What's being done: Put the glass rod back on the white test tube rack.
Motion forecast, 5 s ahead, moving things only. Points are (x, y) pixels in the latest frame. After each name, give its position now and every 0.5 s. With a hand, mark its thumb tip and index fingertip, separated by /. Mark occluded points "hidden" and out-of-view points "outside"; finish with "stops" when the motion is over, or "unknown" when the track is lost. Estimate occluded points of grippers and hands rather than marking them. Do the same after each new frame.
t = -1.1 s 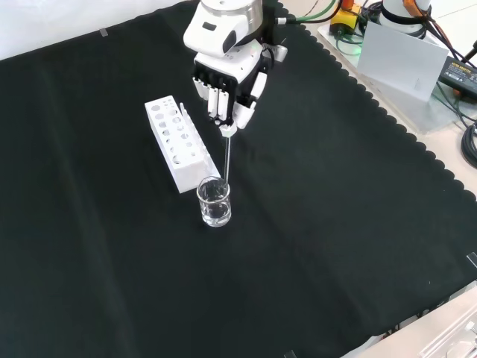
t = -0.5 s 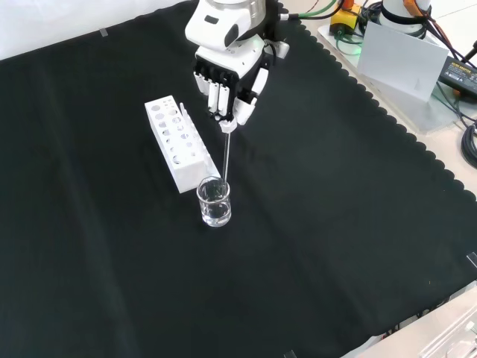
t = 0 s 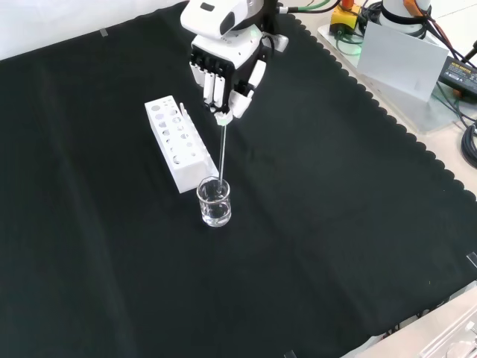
glass rod: (223, 149) (218, 136) (215, 125) (209, 116) (200, 102) (190, 82) (183, 70) (181, 73) (182, 82) (181, 84) (180, 86)
white five-fingered robot hand: (235, 115)/(223, 122) (231, 101)/(219, 107) (228, 89)/(215, 94) (222, 79)/(208, 84) (212, 65)/(198, 70) (200, 45)/(186, 48) (192, 34)/(178, 37) (189, 37)/(175, 40) (189, 47)/(175, 50) (187, 48)/(174, 52) (188, 51)/(174, 54)

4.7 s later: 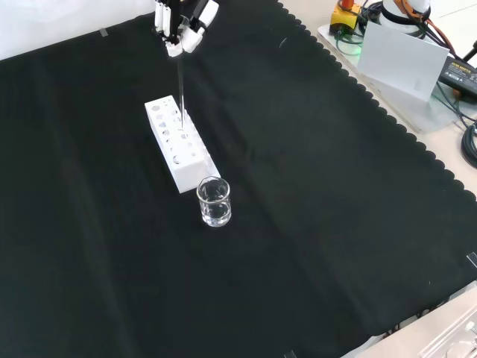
glass rod: (180, 85) (180, 87) (179, 92) (181, 98) (184, 105) (184, 116) (184, 119) stops
white five-fingered robot hand: (187, 49)/(174, 53) (188, 51)/(174, 55) (186, 56)/(172, 60) (188, 64)/(175, 68) (189, 73)/(177, 78) (190, 87)/(177, 92) (190, 92)/(178, 97) (192, 89)/(169, 95) (194, 81)/(161, 87) (195, 71)/(156, 77) (196, 66)/(154, 72)

